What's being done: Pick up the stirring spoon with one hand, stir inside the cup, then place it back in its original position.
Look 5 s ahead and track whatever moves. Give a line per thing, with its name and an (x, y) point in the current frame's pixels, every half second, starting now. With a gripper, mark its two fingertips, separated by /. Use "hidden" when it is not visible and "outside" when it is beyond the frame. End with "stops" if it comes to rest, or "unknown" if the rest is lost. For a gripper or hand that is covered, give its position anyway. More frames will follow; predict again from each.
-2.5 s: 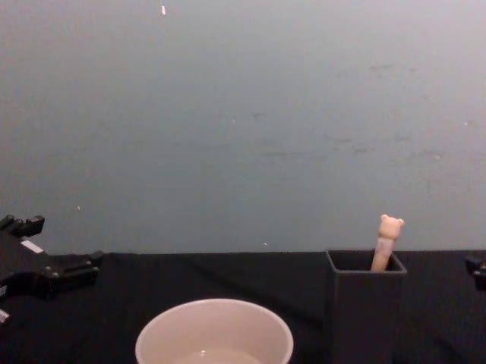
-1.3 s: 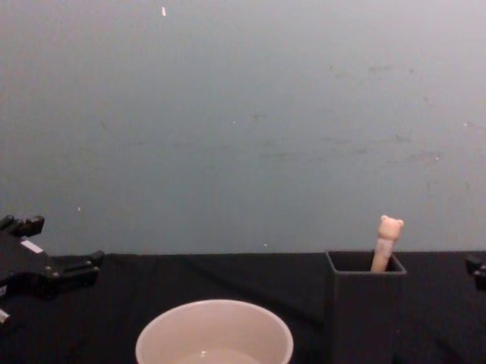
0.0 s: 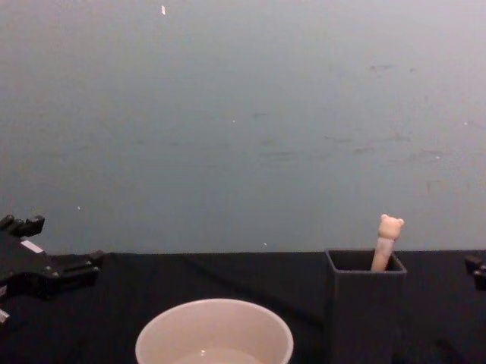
spoon with bear-shaped handle: (372, 292) (372, 292) (372, 292) (372, 292) (372, 292) (372, 292) (372, 292) (371, 292) (370, 291) (368, 291) (372, 254)
right gripper: (469, 264)/(484, 243) (451, 259)/(475, 240) (433, 255)/(464, 237) (411, 249)/(447, 233) (376, 242)/(409, 226) (356, 242)/(387, 225) (346, 245)/(377, 227) (349, 242)/(375, 227) (354, 239)/(373, 227) (359, 236)/(370, 228) (367, 193)/(378, 187)

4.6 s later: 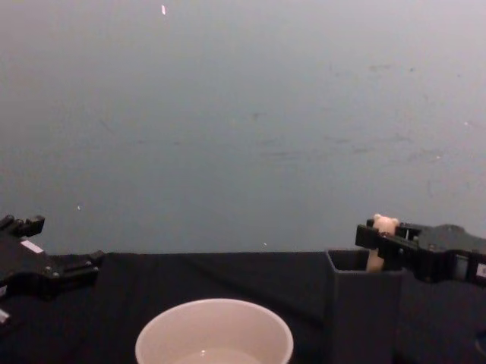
spoon with bear-shaped handle: (368, 290) (375, 237) (388, 149) (323, 165) (262, 220) (236, 269) (231, 304) (252, 302) (242, 320) (224, 314) (234, 298)
right gripper: (360, 236)/(370, 228) (371, 174)/(382, 168) (393, 79)/(406, 73) (324, 95)/(337, 88) (255, 154)/(268, 144) (223, 208)/(236, 196) (214, 246)/(228, 233) (237, 243)/(251, 230) (228, 257)/(241, 241) (209, 253)/(222, 238) (219, 238)/(232, 226)

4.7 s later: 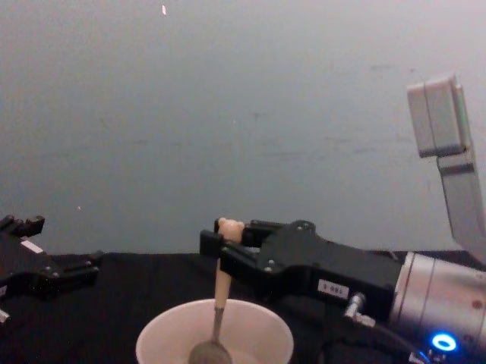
spoon with bear-shaped handle: (220, 303) (244, 295) (230, 319) (227, 328) (240, 316) (252, 304) (245, 307) (224, 311) (233, 295) (249, 300) (247, 325)
right gripper: (204, 243)/(218, 230) (229, 235)/(241, 223) (215, 255)/(229, 240) (212, 263)/(226, 247) (225, 253)/(239, 238) (238, 242)/(251, 228) (231, 244)/(244, 231) (209, 248)/(223, 234) (218, 235)/(232, 223) (234, 240)/(247, 227) (232, 261)/(245, 246)

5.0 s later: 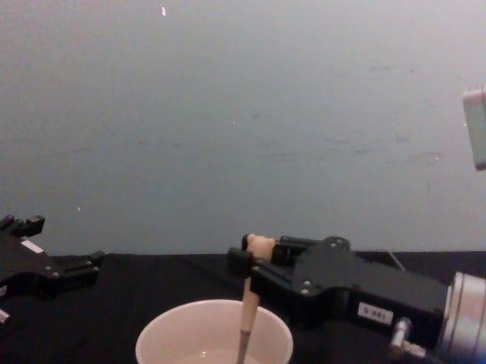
spoon with bear-shaped handle: (247, 325) (214, 313) (244, 299) (256, 257) (277, 209) (339, 159) (378, 168) (380, 208) (375, 242) (370, 277) (366, 289)
right gripper: (232, 261)/(245, 246) (198, 250)/(213, 237) (229, 239)/(243, 228) (242, 196)/(257, 186) (267, 146)/(282, 136) (334, 92)/(349, 82) (375, 103)/(389, 92) (373, 146)/(387, 136) (365, 182)/(378, 173) (358, 218)/(370, 211) (352, 225)/(371, 216)

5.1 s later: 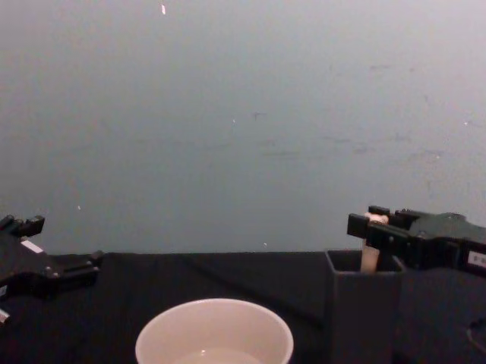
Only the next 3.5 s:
right gripper: (351, 224)/(371, 215) (342, 228)/(380, 212) (375, 205)/(422, 191) (408, 181)/(465, 171) (405, 262)/(462, 247) (405, 258)/(462, 245) stops

